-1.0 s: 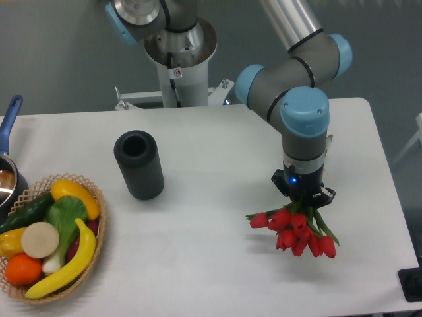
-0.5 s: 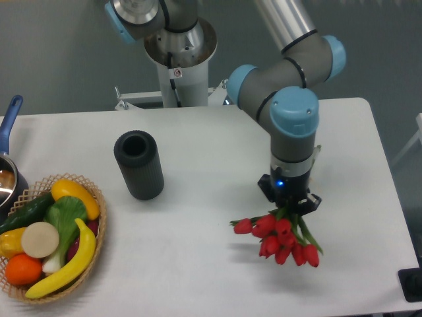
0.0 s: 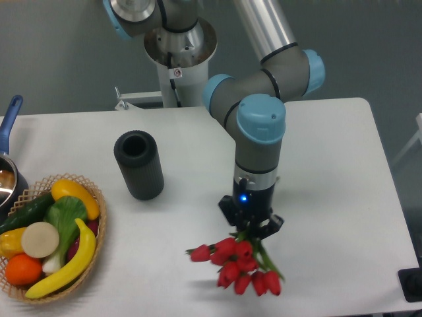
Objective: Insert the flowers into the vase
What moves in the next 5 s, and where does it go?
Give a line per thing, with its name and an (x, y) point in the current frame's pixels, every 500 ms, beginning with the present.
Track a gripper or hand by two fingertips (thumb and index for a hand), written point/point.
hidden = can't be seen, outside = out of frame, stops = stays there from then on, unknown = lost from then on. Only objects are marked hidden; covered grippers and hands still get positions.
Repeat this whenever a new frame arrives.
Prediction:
red tulip bouquet: (243, 251) (188, 259) (141, 240) (113, 182) (100, 117) (101, 102) (107, 100) (116, 103) (119, 115) (118, 125) (119, 134)
gripper: (247, 242)/(247, 241) (181, 263)/(181, 263) (150, 246)/(148, 244) (116, 183)/(111, 177) (107, 124)/(101, 117) (107, 113)/(101, 106) (117, 110)/(110, 102) (126, 111)/(119, 104) (129, 120)/(122, 114) (125, 127)/(117, 119) (130, 139)/(116, 124)

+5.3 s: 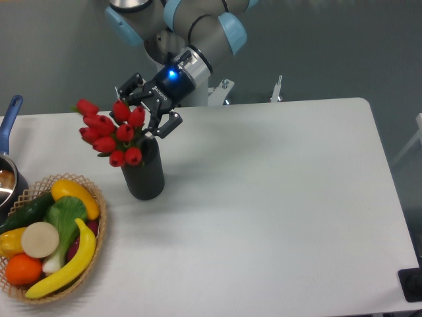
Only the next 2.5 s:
human hand: outside outside outside outside (104, 304)/(95, 298) (147, 196)/(99, 178)
gripper: (135, 142)/(113, 117) (140, 141)/(114, 114) (185, 131)/(153, 110) (276, 104)/(234, 95) (344, 129)/(299, 122) (343, 165)/(307, 153)

